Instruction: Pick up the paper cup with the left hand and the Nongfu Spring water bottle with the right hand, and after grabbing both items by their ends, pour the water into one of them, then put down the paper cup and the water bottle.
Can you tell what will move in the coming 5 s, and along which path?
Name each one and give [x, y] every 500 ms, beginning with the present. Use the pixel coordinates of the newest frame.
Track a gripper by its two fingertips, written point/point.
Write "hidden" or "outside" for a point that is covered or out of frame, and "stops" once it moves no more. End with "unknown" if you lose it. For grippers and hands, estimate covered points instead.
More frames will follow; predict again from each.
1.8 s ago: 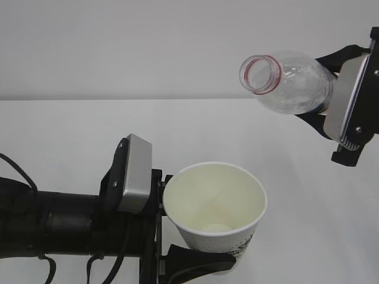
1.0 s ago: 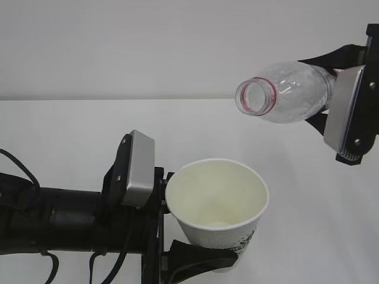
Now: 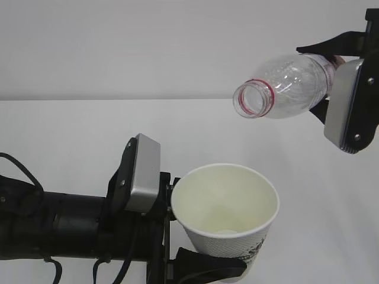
robot's left gripper: [232, 220]/[241, 268] [231, 217]/[241, 265] [230, 218]/[241, 265] [230, 218]/[240, 265] [230, 217]/[240, 265] [227, 219]/[237, 266] [225, 220]/[235, 266] [229, 213]/[239, 258] stops
robot's right gripper: [294, 96]/[300, 56] [295, 87]/[299, 48] stops

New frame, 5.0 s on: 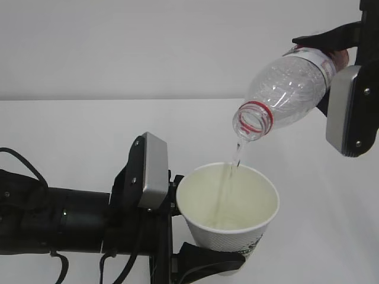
white paper cup: [228, 217] [228, 219] [228, 222] [229, 223] [229, 223] [229, 223] [229, 226] [229, 229] [230, 231] stops
robot's left gripper: [229, 215]/[240, 261] [230, 218]/[240, 265] [229, 221]/[239, 268] [229, 221]/[239, 268] [229, 221]/[238, 269] [229, 221]/[238, 269] [229, 222]/[238, 269] [230, 223]/[239, 271] [232, 229]/[239, 279] stops

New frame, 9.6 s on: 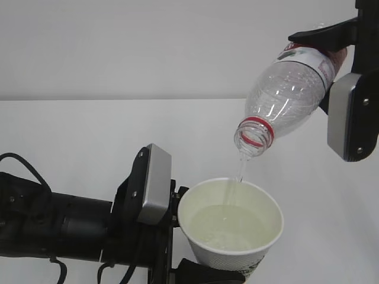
clear plastic water bottle with red label: [293, 88] [293, 86] [293, 83] [295, 71] [299, 57] [304, 44] [307, 35] [309, 31] [318, 38] [334, 54] [353, 72]
robot's right gripper: [294, 83]/[292, 45] [294, 80]/[293, 42] [293, 80]/[294, 41] [289, 79]/[294, 38] [287, 80]/[297, 38] [284, 79]/[299, 39] [282, 77]/[301, 41] [282, 77]/[302, 42] [284, 83]/[307, 53] [308, 98]/[336, 78] [332, 107]/[363, 94]

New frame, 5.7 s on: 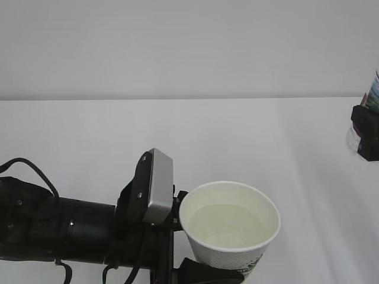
clear plastic water bottle with red label: [378, 98] [374, 100] [360, 97] [343, 94] [329, 95] [315, 96] [311, 95] stops
robot's left gripper: [231, 233]/[239, 279] [231, 233]/[239, 279] [231, 233]/[239, 279] [231, 233]/[239, 279] [231, 233]/[239, 279] [231, 233]/[239, 279] [230, 232]/[239, 277] [230, 230]/[239, 274] [230, 227]/[240, 270] stops
robot's right gripper: [355, 118]/outside [347, 123]/[378, 117] [325, 129]/[354, 124] [308, 122]/[335, 117] [295, 117]/[320, 113] [286, 114]/[309, 109] [286, 116]/[309, 112] [284, 113]/[313, 108] [283, 112]/[313, 107] [285, 115]/[316, 110] [290, 119]/[322, 113]

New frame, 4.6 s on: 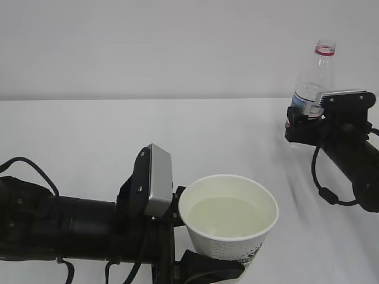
white paper cup: [229, 225] [229, 225] [228, 224] [227, 220] [222, 207] [218, 194] [209, 174] [184, 149] [147, 128] [113, 114] [95, 107]
robot's left gripper: [230, 226]/[240, 270] [230, 226]/[240, 270] [229, 225]/[240, 268] [229, 225]/[240, 268] [229, 226]/[240, 269] [222, 204]/[237, 240] [209, 176]/[228, 205] [187, 154]/[208, 175] [149, 133]/[170, 148] [115, 120]/[137, 131] [80, 108]/[104, 114]
robot's right gripper: [287, 116]/[317, 111] [294, 117]/[326, 111] [309, 125]/[343, 118] [325, 129]/[362, 122] [334, 137]/[372, 130] stops

